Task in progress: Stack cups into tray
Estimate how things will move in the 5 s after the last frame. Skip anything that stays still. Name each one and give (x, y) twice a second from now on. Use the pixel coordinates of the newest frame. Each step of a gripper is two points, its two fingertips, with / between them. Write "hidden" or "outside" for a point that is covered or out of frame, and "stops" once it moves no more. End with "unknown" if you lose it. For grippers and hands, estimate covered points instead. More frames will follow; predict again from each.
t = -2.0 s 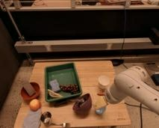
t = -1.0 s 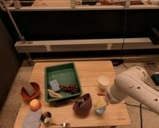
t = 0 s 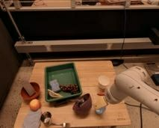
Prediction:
blue plastic cup: (100, 108) (100, 108) (100, 108) (100, 108) (100, 108) (100, 108) (100, 108) (100, 108) (100, 108) (101, 106) (101, 102)
robot's right gripper: (113, 100)/(96, 108) (113, 100)/(96, 108) (113, 100)/(96, 108) (115, 101)/(97, 108) (117, 102)/(100, 109) (118, 103)/(101, 109) (123, 107)/(106, 111) (120, 107)/(103, 111) (118, 104)/(102, 108) (116, 105)/(101, 108) (109, 106)/(103, 108)

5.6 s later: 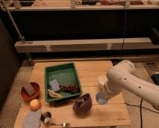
blue plastic cup: (102, 98) (91, 86) (71, 88) (58, 91) (51, 95) (53, 97) (44, 104) (42, 108) (43, 110) (44, 111) (44, 113)
robot's right gripper: (107, 99)/(106, 99) (100, 86)/(98, 87) (78, 87)/(77, 87) (63, 88)/(62, 89) (56, 92)/(55, 93) (58, 96)/(57, 96) (52, 100)/(51, 101) (45, 105)/(43, 106) (49, 106)/(47, 107) (49, 107)/(48, 108) (49, 108)/(48, 109)

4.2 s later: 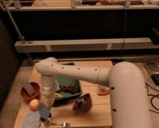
blue plastic cup: (44, 111) (44, 112) (44, 113) (44, 114) (45, 114) stops
robot's right gripper: (49, 106)/(48, 107) (49, 107)/(48, 108) (49, 108)/(48, 110) (50, 109)/(47, 111) (54, 106)/(43, 116) (56, 103)/(41, 117) (56, 103)/(41, 116) (55, 103)/(41, 117) (53, 105)/(38, 120) (53, 105)/(38, 120) (56, 103)/(41, 117)

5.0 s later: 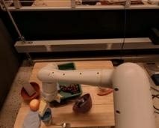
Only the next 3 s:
robot's right gripper: (56, 103)/(41, 117) (57, 103)/(42, 116) (58, 103)/(44, 116) (58, 104)/(44, 117) (58, 104)/(44, 117) (58, 104)/(44, 116) (55, 107)/(48, 114)

